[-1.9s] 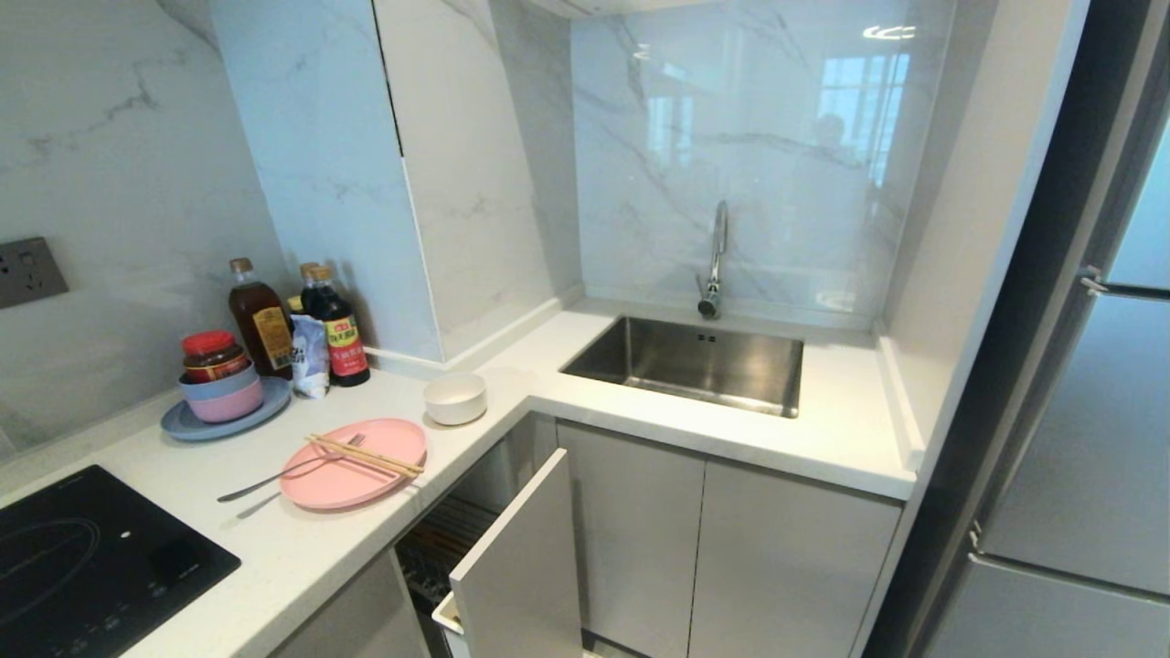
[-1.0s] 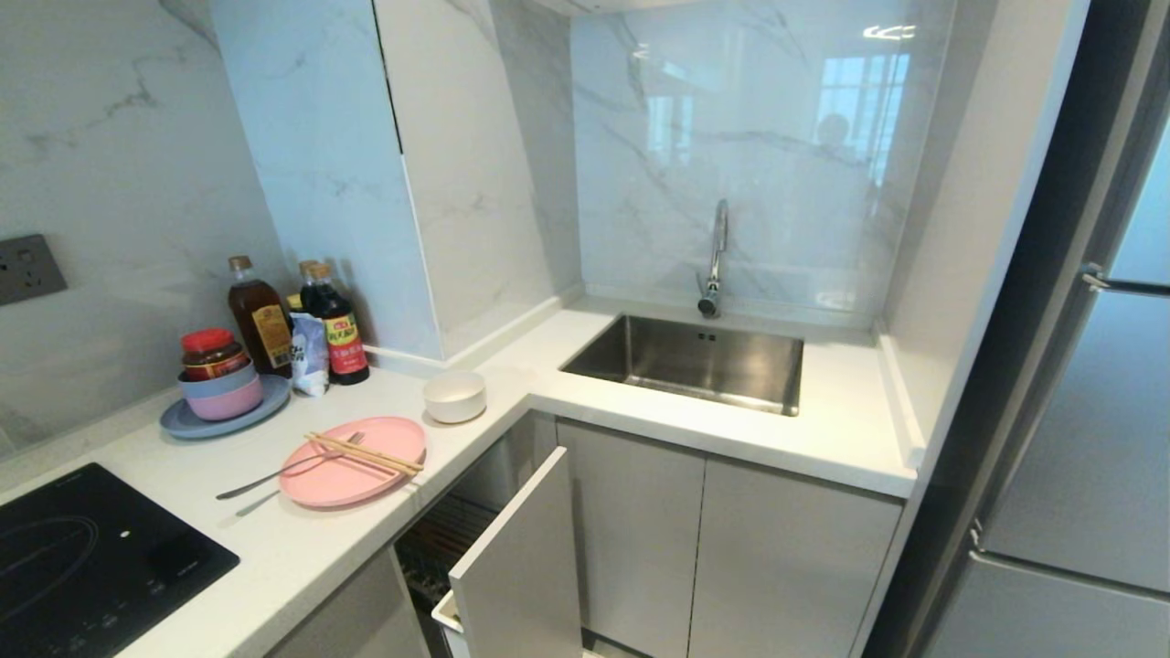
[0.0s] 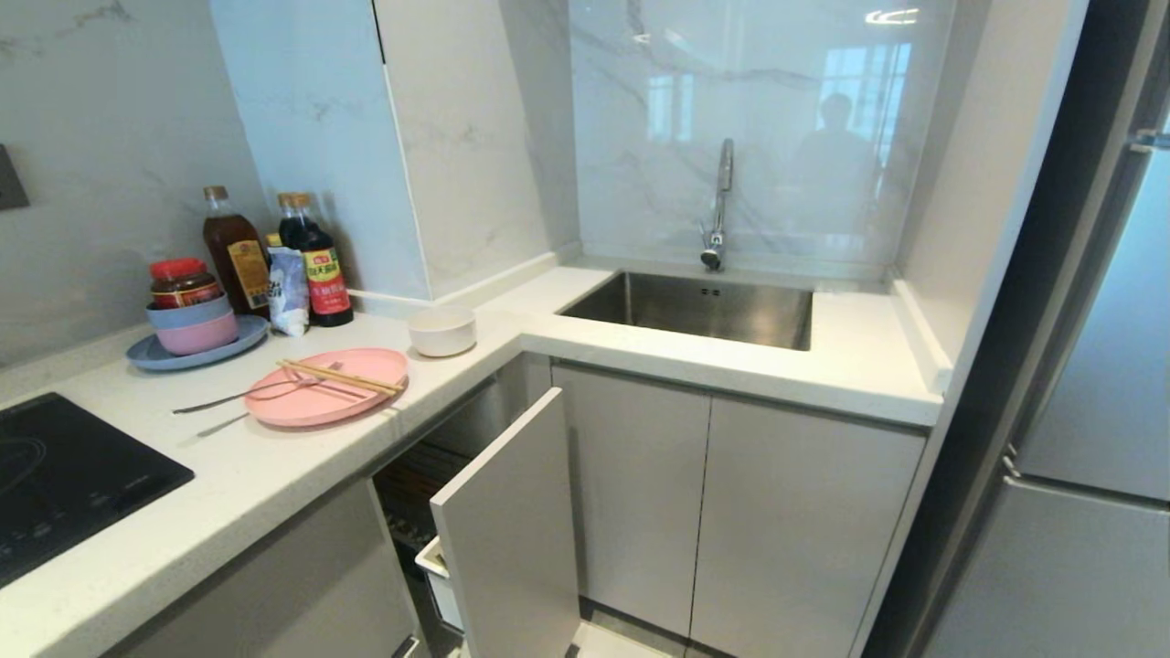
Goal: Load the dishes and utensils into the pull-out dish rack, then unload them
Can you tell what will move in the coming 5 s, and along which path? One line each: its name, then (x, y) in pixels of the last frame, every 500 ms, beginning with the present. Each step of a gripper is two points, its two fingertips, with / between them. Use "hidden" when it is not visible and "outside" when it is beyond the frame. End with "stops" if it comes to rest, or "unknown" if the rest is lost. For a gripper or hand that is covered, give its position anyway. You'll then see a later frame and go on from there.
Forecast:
wooden chopstick: (336, 377) (324, 339) (324, 336) (324, 336) (324, 336) (324, 336) (324, 336) hidden (324, 336) (324, 336) hidden
wooden chopstick: (344, 373) (332, 335) (331, 333) (331, 333) (331, 333) (331, 333) (331, 333) hidden (331, 333) (331, 333) hidden
robot's left gripper: outside outside outside outside outside outside (272, 229)/(273, 230) (407, 335)/(409, 335) (438, 373)/(439, 373) (449, 392)/(450, 392) (458, 411)/(459, 411)

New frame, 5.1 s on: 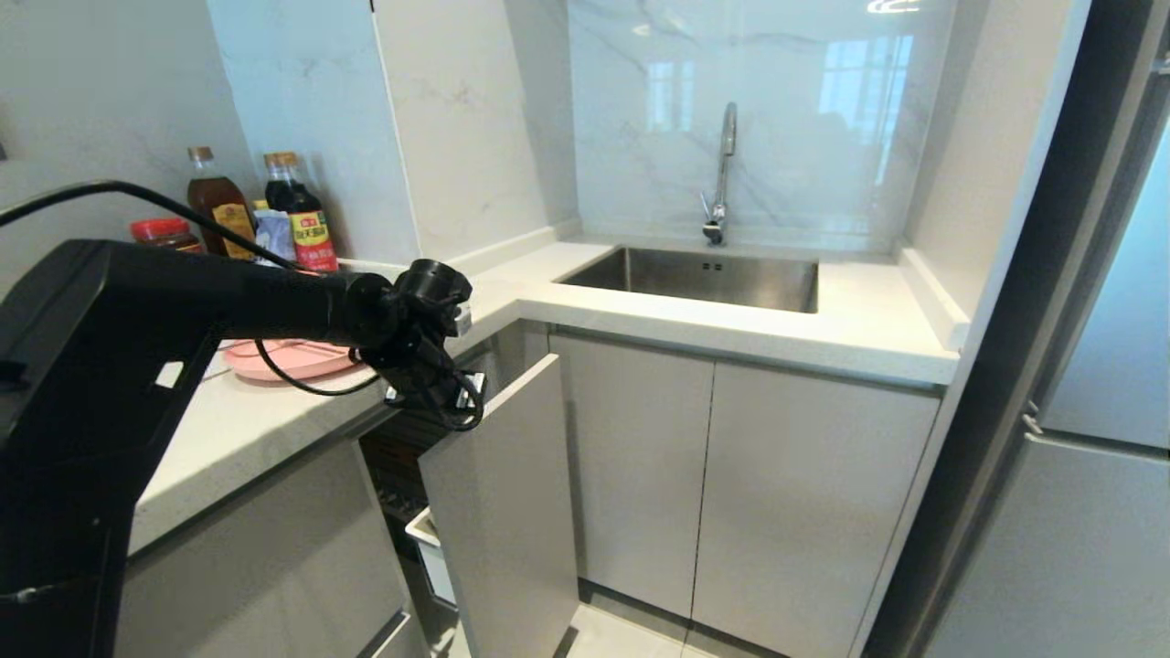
pull-out dish rack drawer: (479, 512) (479, 512) (495, 519) (513, 528) (523, 531) (548, 540) (566, 547) stops
robot's left gripper: (459, 413)/(460, 413) (468, 422)/(470, 422) (493, 435)/(494, 435) (520, 449)/(521, 449) (545, 463)/(546, 463) (579, 479)/(580, 479) (589, 488)/(590, 488) (584, 472)/(585, 472) (517, 357)/(518, 357) (253, 184)/(254, 184) outside

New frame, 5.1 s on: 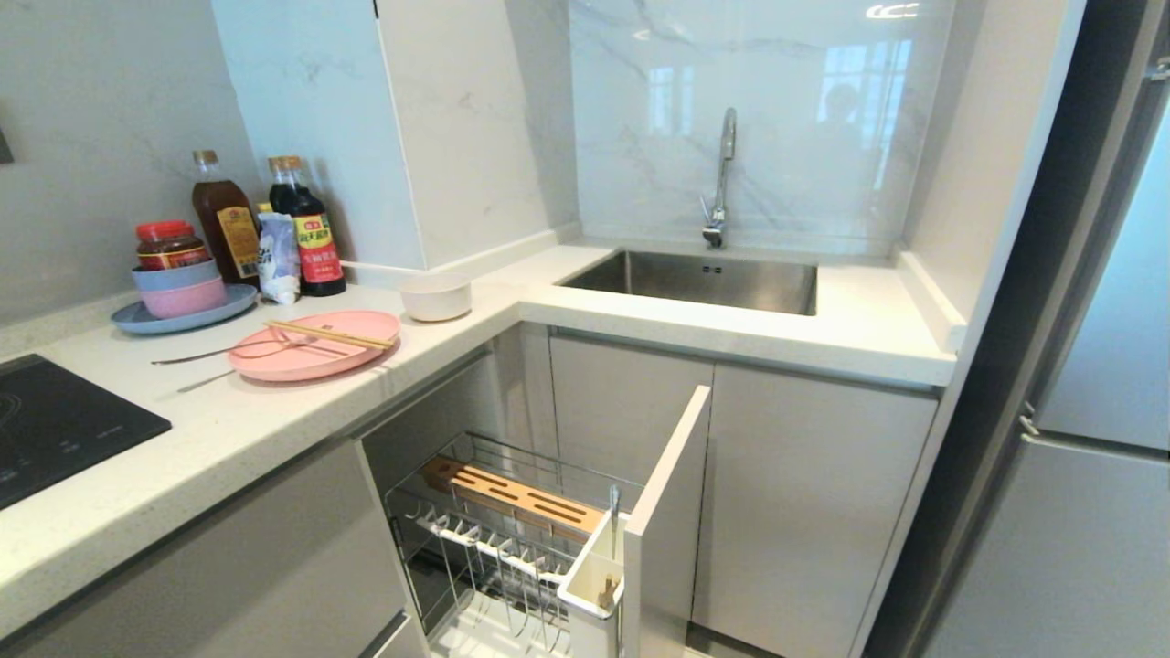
pull-out dish rack drawer: (569, 548) (569, 548) (569, 548) (568, 548) (567, 546) (565, 539) (560, 520) (552, 501) (544, 484) (535, 471) (533, 470)
wooden chopstick: (325, 336) (325, 336) (325, 336) (324, 336) (320, 332) (304, 322) (265, 300) (208, 277) (136, 256) (59, 239) (41, 236)
wooden chopstick: (333, 333) (333, 333) (333, 333) (332, 332) (327, 328) (311, 318) (273, 295) (219, 271) (149, 248) (76, 228) (61, 225)

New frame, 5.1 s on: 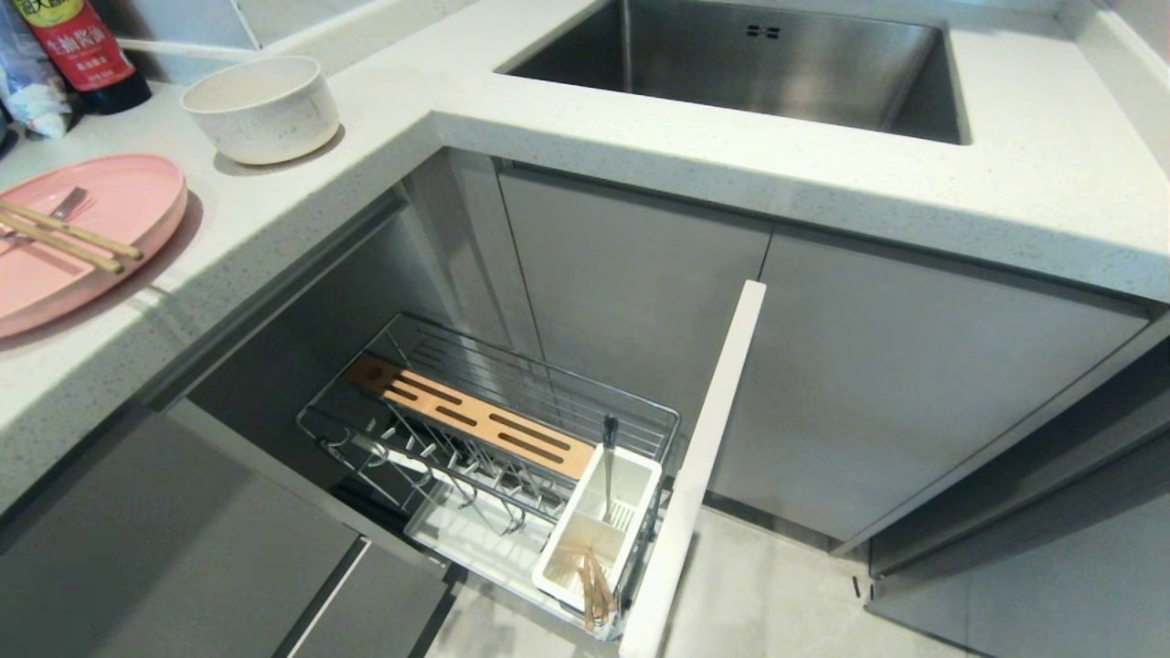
wooden chopstick: (37, 236) (36, 236) (35, 234) (34, 234) (33, 234) (33, 234) (33, 234) (33, 234) (33, 234) (36, 233) (58, 219)
robot's left gripper: outside outside outside outside outside outside/(33, 174) outside/(118, 189) (7, 269)/(155, 199) (21, 274)/(169, 205) (59, 263)/(146, 223) (99, 243)/(111, 238)

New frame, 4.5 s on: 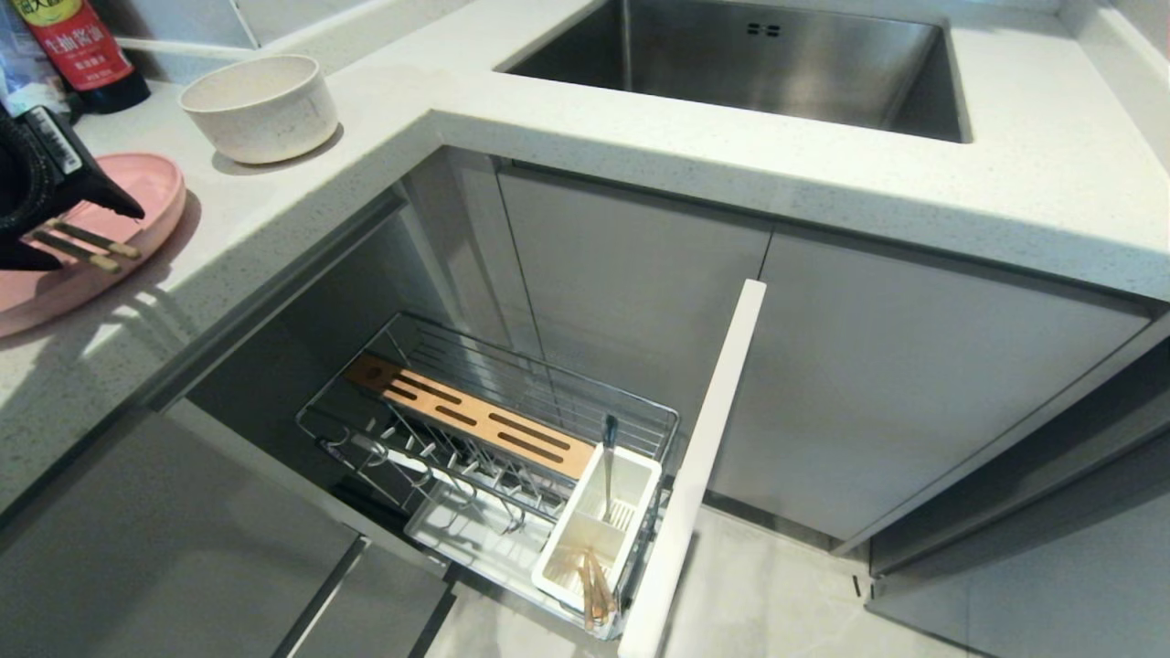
wooden chopstick: (35, 234) (57, 220) (48, 164) (37, 104) (59, 108) (166, 291) (210, 440) (279, 547) (364, 603) (451, 607) (485, 607)
robot's left gripper: (57, 264)/(148, 222) (99, 244)/(111, 239) (54, 208)/(66, 202) outside/(4, 129) (115, 161)/(124, 152) (230, 352)/(239, 348) (246, 513)/(255, 517) (306, 586)/(313, 594) (348, 650)/outside (427, 649)/(433, 656) (469, 647)/(475, 655)

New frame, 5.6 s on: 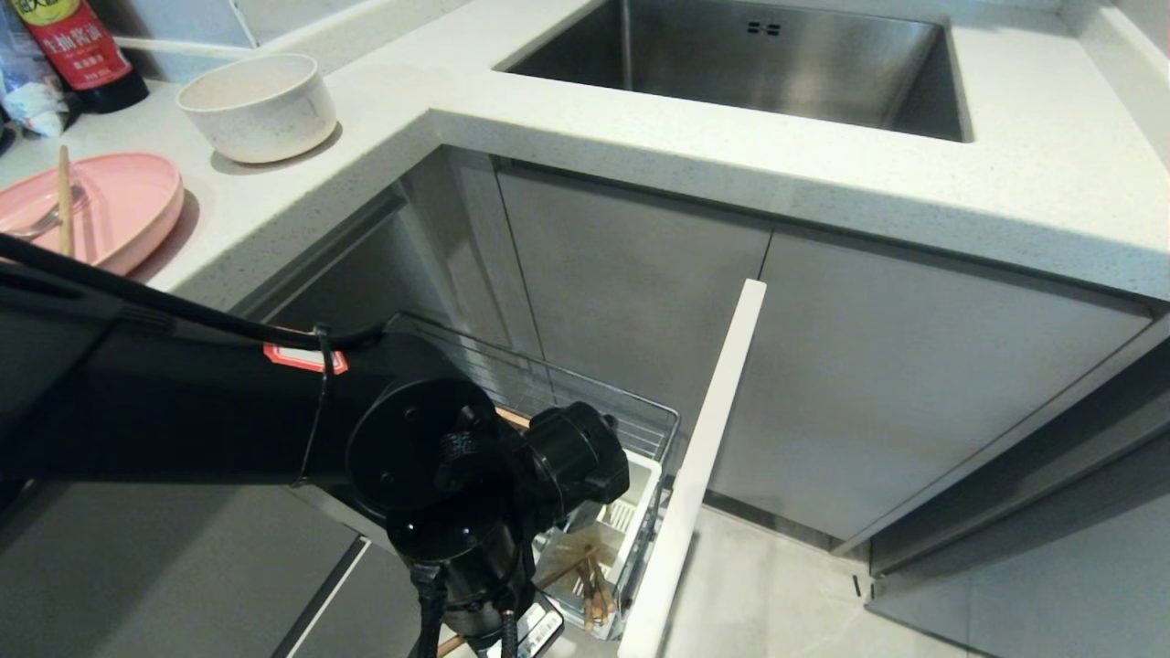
wooden chopstick: (510, 607) (512, 603) (520, 598) (530, 586) (536, 578) stops
robot's left gripper: (496, 634)/(502, 641) (508, 616)/(514, 622) (518, 614)/(523, 620) (504, 593)/(546, 639) (489, 567)/(554, 634) (457, 520)/(526, 577) (439, 474)/(441, 475) (331, 284)/(333, 285) (103, 103)/(106, 102) outside outside/(20, 150)

